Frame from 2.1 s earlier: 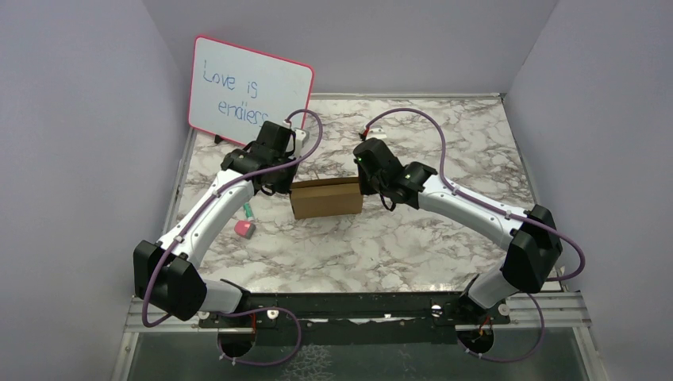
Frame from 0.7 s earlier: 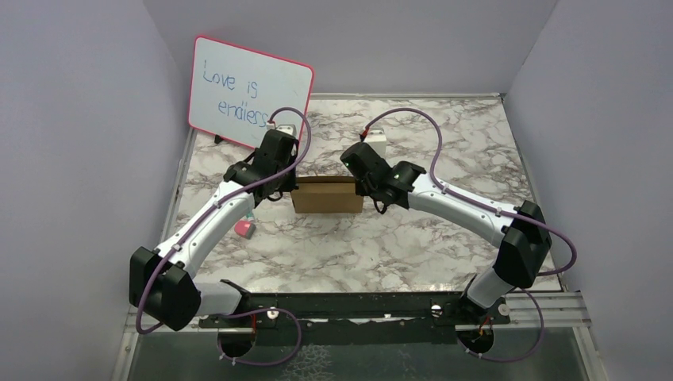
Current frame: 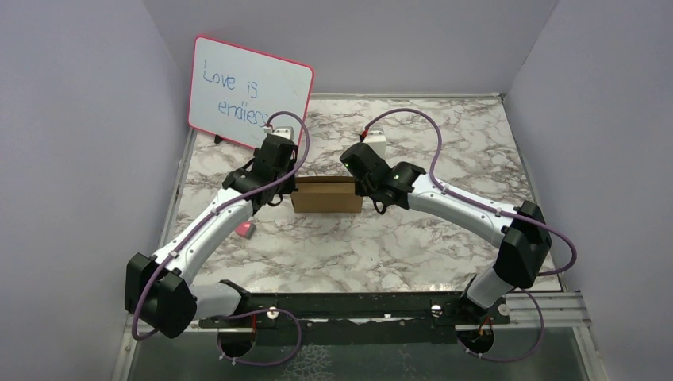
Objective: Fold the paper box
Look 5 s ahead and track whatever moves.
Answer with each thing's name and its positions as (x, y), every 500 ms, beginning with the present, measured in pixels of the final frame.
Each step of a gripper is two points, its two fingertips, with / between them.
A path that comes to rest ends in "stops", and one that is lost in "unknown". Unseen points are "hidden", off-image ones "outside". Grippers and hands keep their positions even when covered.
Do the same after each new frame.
robot's right gripper: (363, 182)/(363, 182) (363, 182)/(363, 182) (363, 183)/(363, 183) (364, 182)/(364, 182) (361, 185)/(373, 184) (341, 158)/(360, 155) (349, 163)/(363, 160) (363, 168)/(372, 167) (362, 166)/(366, 165) (362, 167)/(363, 167) (363, 170)/(363, 170)

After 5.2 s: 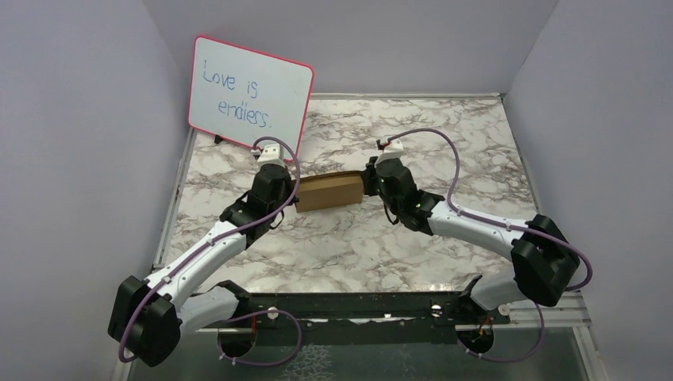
brown cardboard box: (329, 192) (329, 190) (328, 183) (328, 183) (328, 183) (327, 183) (326, 184) (324, 179) stops
robot's left gripper: (293, 186)/(293, 186) (292, 190)/(295, 189) (286, 195)/(299, 193) (273, 180)/(294, 171) (283, 170)/(297, 160) (291, 163)/(294, 161) (290, 168)/(290, 168) stops
robot's right gripper: (364, 173)/(364, 173) (364, 174)/(364, 174) (365, 173)/(365, 173) (365, 174)/(365, 174) (365, 174)/(365, 174) (364, 173)/(364, 173) (362, 174)/(362, 174) (358, 178)/(367, 177) (358, 155)/(370, 156) (347, 140)/(355, 141) (352, 151)/(354, 151)

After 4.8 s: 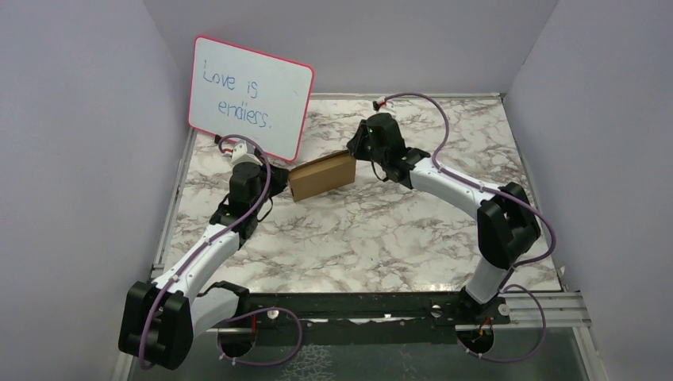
robot's left gripper: (286, 170)/(286, 170) (286, 171)/(286, 171) (283, 180)/(288, 178) (278, 192)/(290, 185) (282, 181)/(298, 169) (282, 177)/(292, 168) (282, 173)/(292, 162) (286, 172)/(290, 168) (286, 170)/(289, 167) (286, 169)/(289, 167) (295, 170)/(298, 168)
robot's right gripper: (349, 145)/(352, 145) (355, 155)/(357, 155) (357, 157)/(359, 157) (357, 158)/(360, 157) (355, 160)/(359, 159) (355, 160)/(359, 160) (354, 161)/(358, 160) (354, 161)/(358, 161) (357, 161)/(362, 161) (357, 163)/(361, 163) (363, 163)/(365, 163)

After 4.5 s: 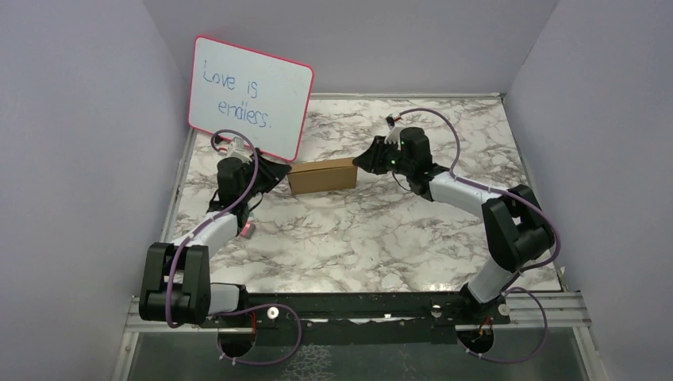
robot's left gripper: (286, 169)/(289, 167) (296, 170)/(298, 168) (299, 171)/(301, 170) (298, 174)/(299, 172) (297, 174)/(298, 173) (296, 166)/(297, 164) (288, 169)/(294, 164) (271, 145)/(291, 140) (307, 146)/(326, 160) (332, 149)/(339, 173) (340, 158)/(342, 173)
robot's right gripper: (357, 163)/(360, 163) (364, 163)/(366, 163) (367, 162)/(369, 162) (366, 161)/(369, 161) (368, 163)/(371, 163) (365, 158)/(369, 158) (364, 159)/(368, 159) (363, 160)/(373, 161) (372, 168)/(390, 165) (387, 182)/(408, 171) (391, 180)/(413, 168)

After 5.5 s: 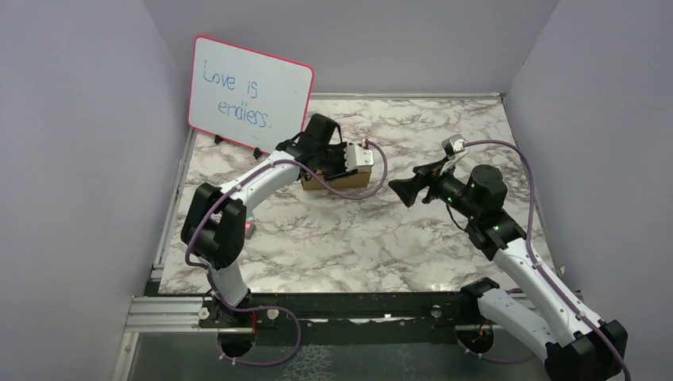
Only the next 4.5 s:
brown cardboard box: (336, 174) (339, 186) (340, 193) stops
robot's left gripper: (347, 167)/(348, 175) (347, 176)/(349, 185) (357, 192)/(361, 215) (335, 168)/(352, 191) (313, 150)/(335, 158) (325, 169)/(344, 175) (333, 174)/(349, 179) (328, 171)/(347, 176) (273, 136)/(303, 137) (223, 163)/(257, 158)
robot's right gripper: (391, 181)/(413, 168) (392, 182)/(414, 169) (395, 180)/(417, 168) (387, 188)/(408, 178) (358, 230)/(376, 220) (347, 230)/(358, 224) (346, 217)/(351, 216) (348, 215)/(358, 212) (372, 188)/(399, 184) (418, 161)/(451, 165)

